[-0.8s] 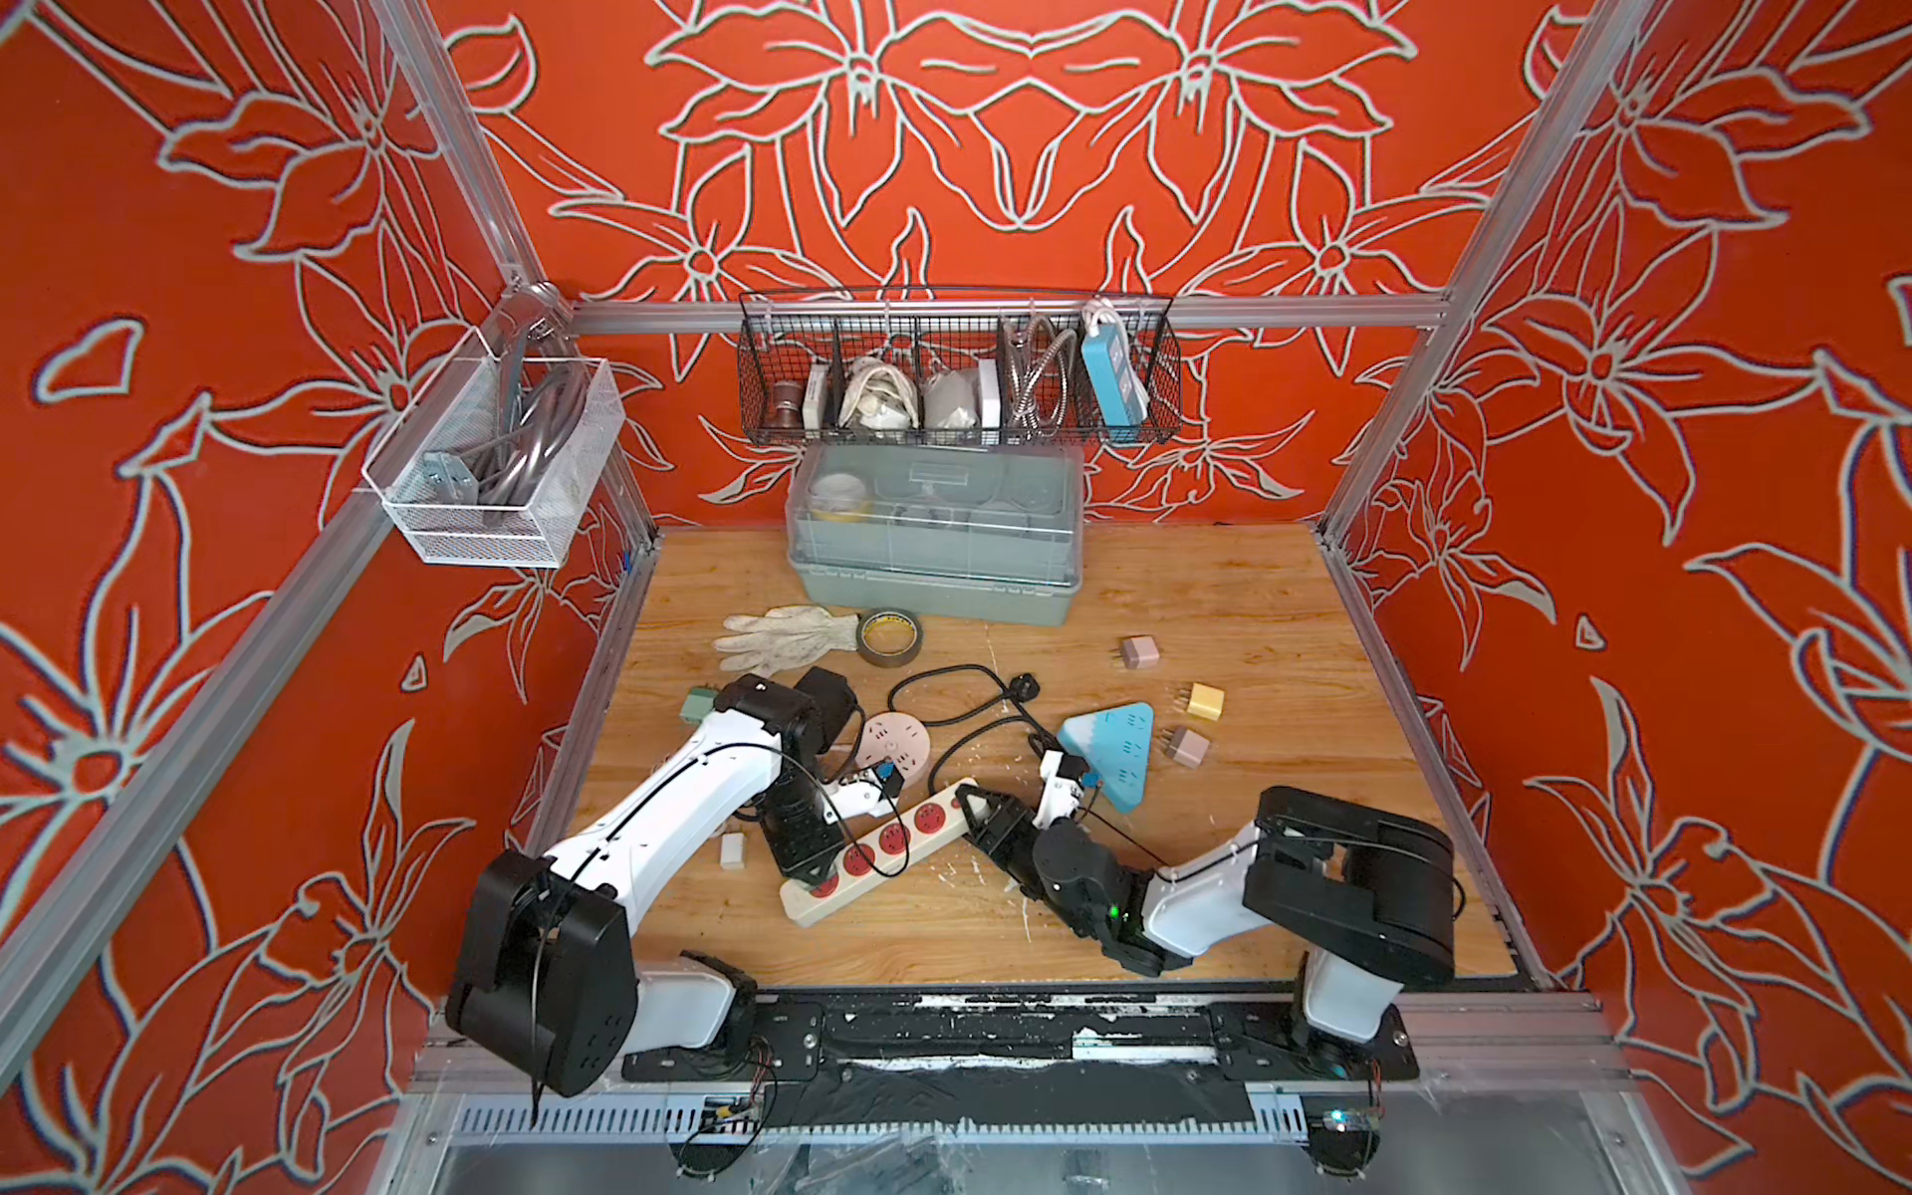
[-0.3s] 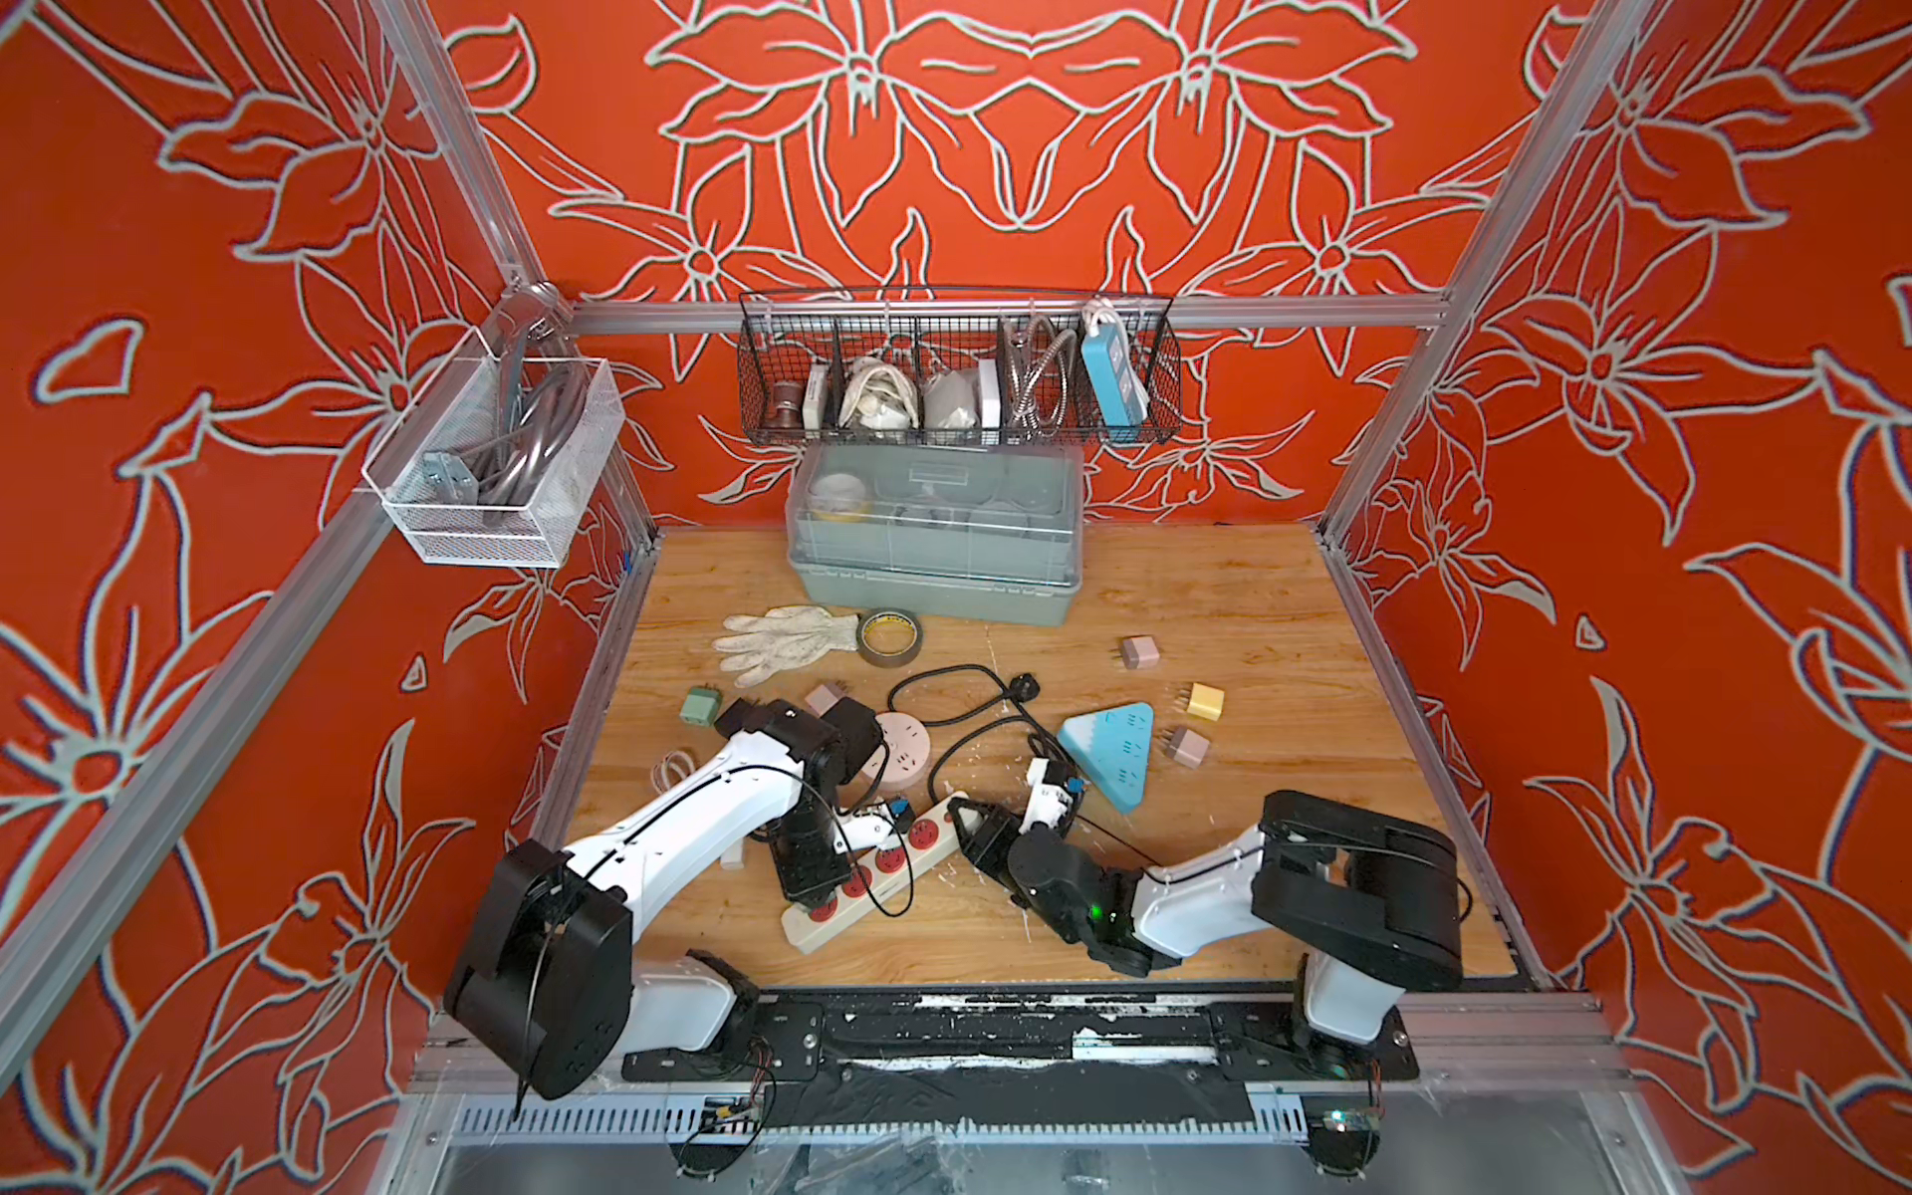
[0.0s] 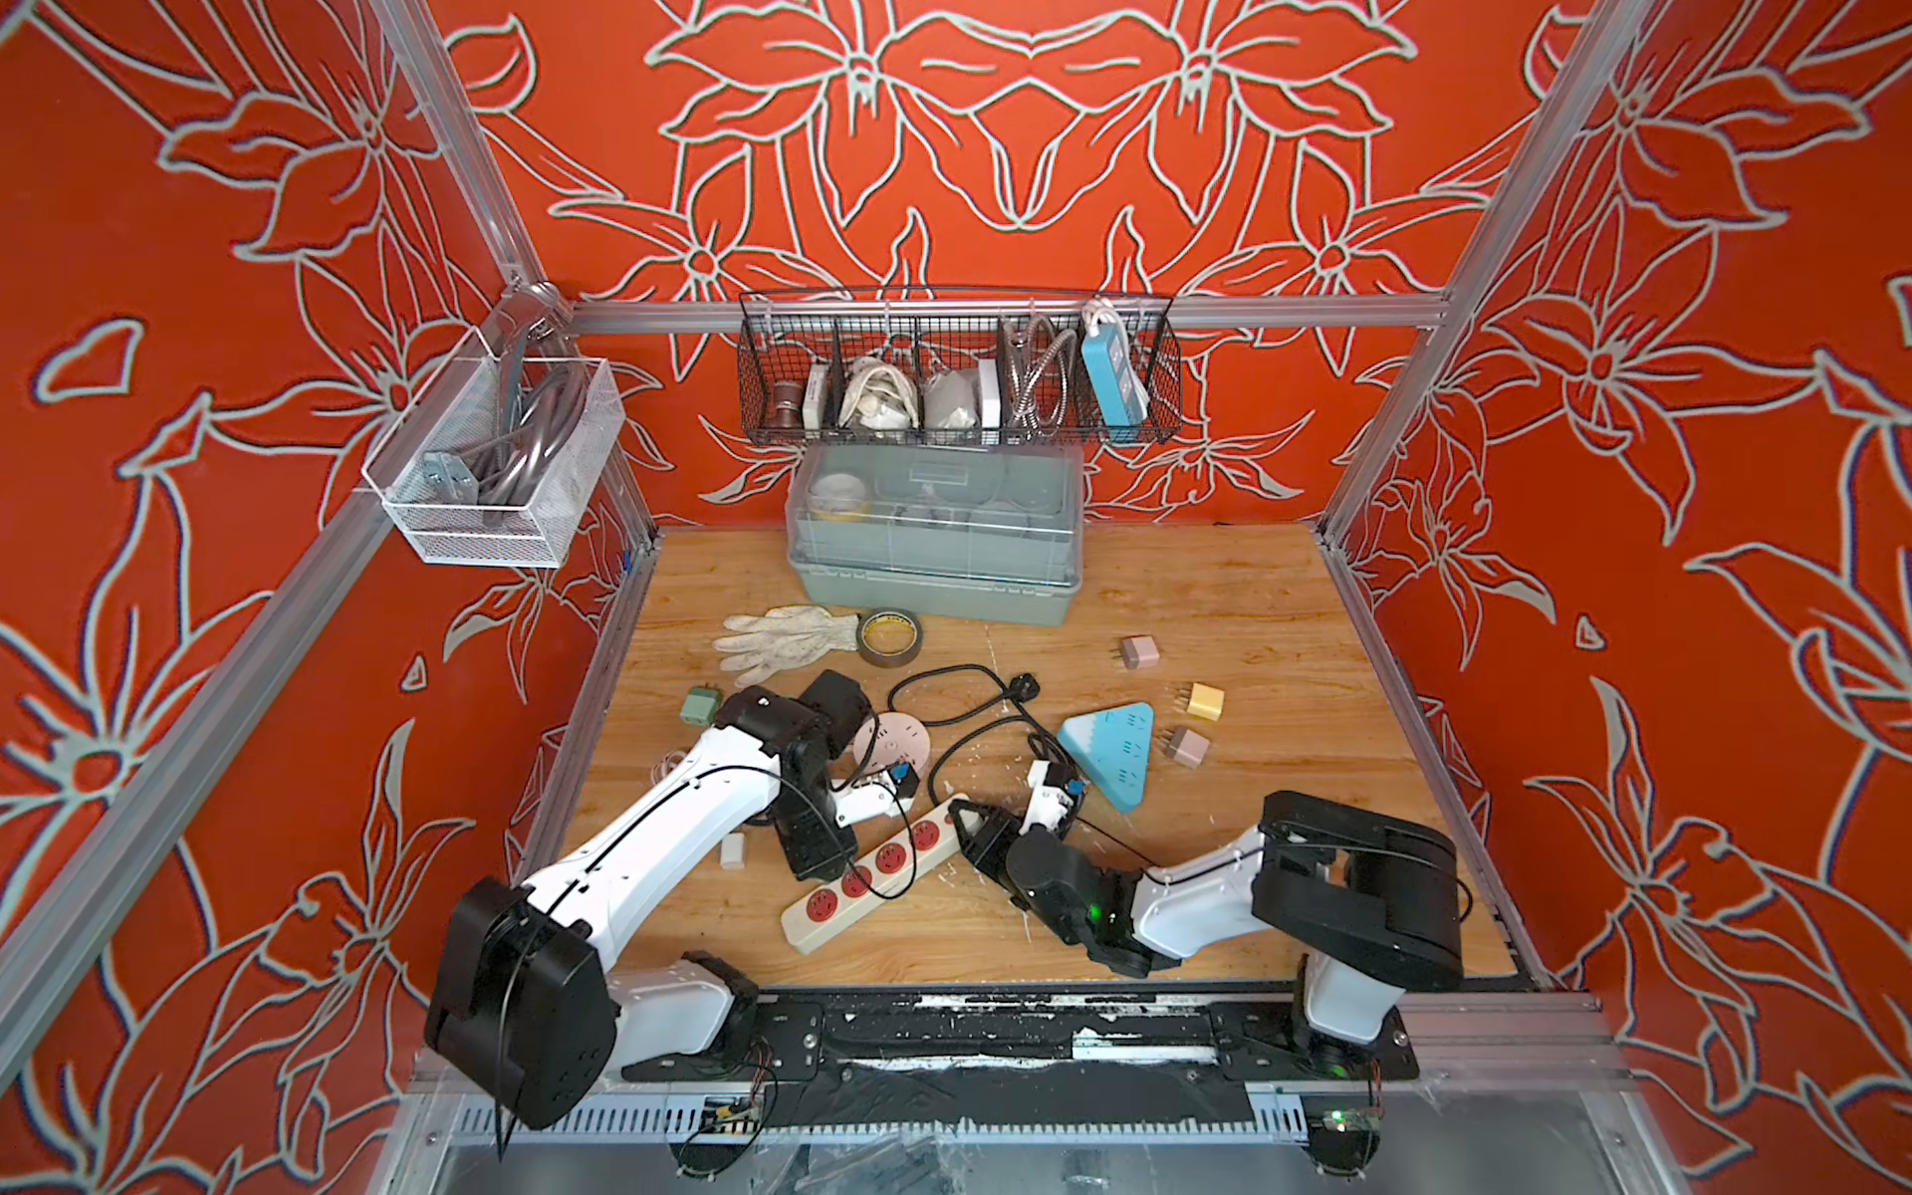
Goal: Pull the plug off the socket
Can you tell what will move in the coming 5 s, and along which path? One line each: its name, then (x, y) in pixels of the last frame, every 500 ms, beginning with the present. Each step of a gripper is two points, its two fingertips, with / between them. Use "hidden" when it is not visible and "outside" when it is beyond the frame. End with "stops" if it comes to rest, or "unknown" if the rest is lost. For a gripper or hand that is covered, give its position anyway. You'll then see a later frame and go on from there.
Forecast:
cream power strip with red sockets: (875, 872) (872, 872) (854, 866) (848, 883) stops
small green plug: hidden hidden hidden hidden hidden (854, 726) (989, 834) hidden (1117, 905) stops
robot's left gripper: (829, 856)/(837, 873) (829, 758)/(842, 774) (793, 698)/(814, 704) (778, 694)/(799, 696) (779, 699)/(801, 701) (855, 727)/(872, 727) (989, 834)/(1004, 835) (1102, 894)/(1119, 898) (1060, 834)/(1120, 853) (835, 679)/(914, 690) (761, 700)/(835, 708)
robot's right gripper: (956, 809)/(969, 818) (947, 803)/(962, 811) (925, 794)/(941, 801) (901, 820)/(925, 831) (928, 831)/(977, 834) (1039, 783)/(1116, 760) (1176, 781)/(1262, 769) (1200, 787)/(1287, 789) (1200, 776)/(1287, 778) (1163, 727)/(1248, 708) (1207, 693)/(1287, 684)

